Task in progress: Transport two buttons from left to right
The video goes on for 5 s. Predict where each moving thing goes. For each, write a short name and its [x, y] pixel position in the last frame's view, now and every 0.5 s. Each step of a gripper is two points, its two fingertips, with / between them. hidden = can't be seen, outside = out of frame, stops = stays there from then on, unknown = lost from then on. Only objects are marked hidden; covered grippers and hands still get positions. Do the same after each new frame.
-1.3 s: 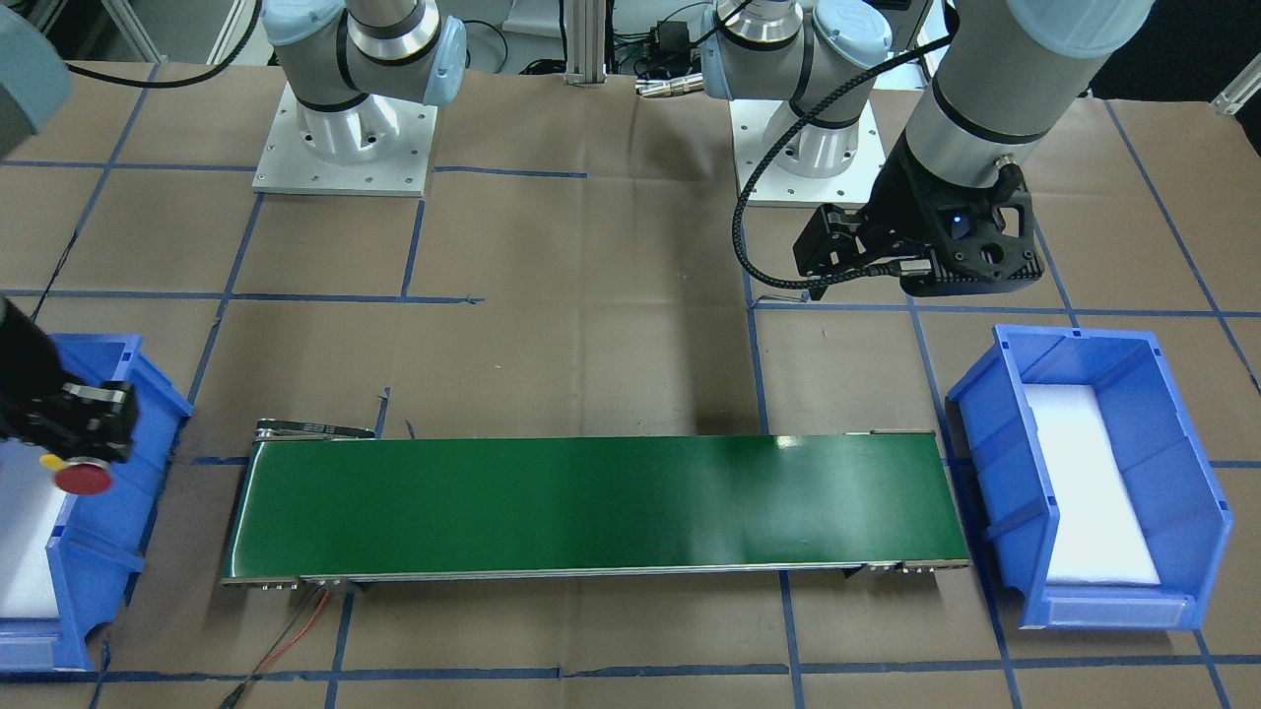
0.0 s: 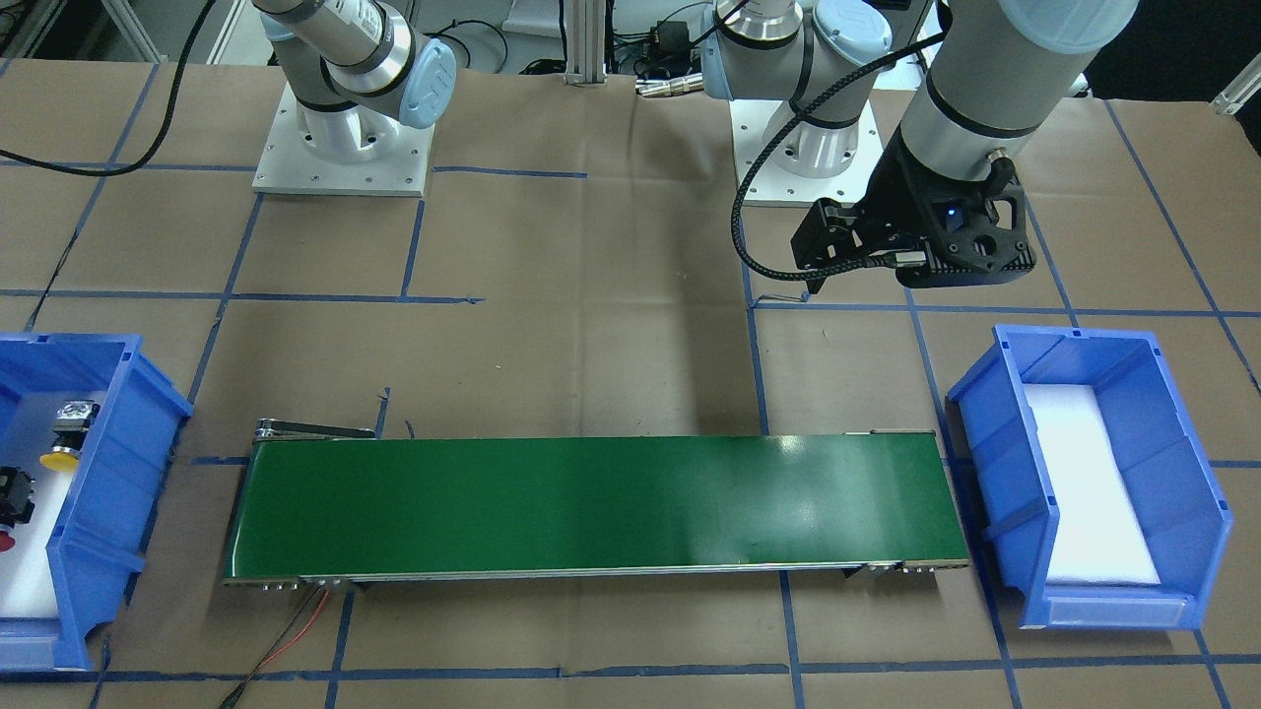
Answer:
red push button: [2, 510] [21, 517] [29, 520] stops
robot's right gripper: [18, 515]/outside [47, 522]/[11, 523] [48, 521]/outside outside [40, 432]/outside [266, 317]/[155, 307] [365, 256]/[262, 250] [373, 240]/[274, 235] stops

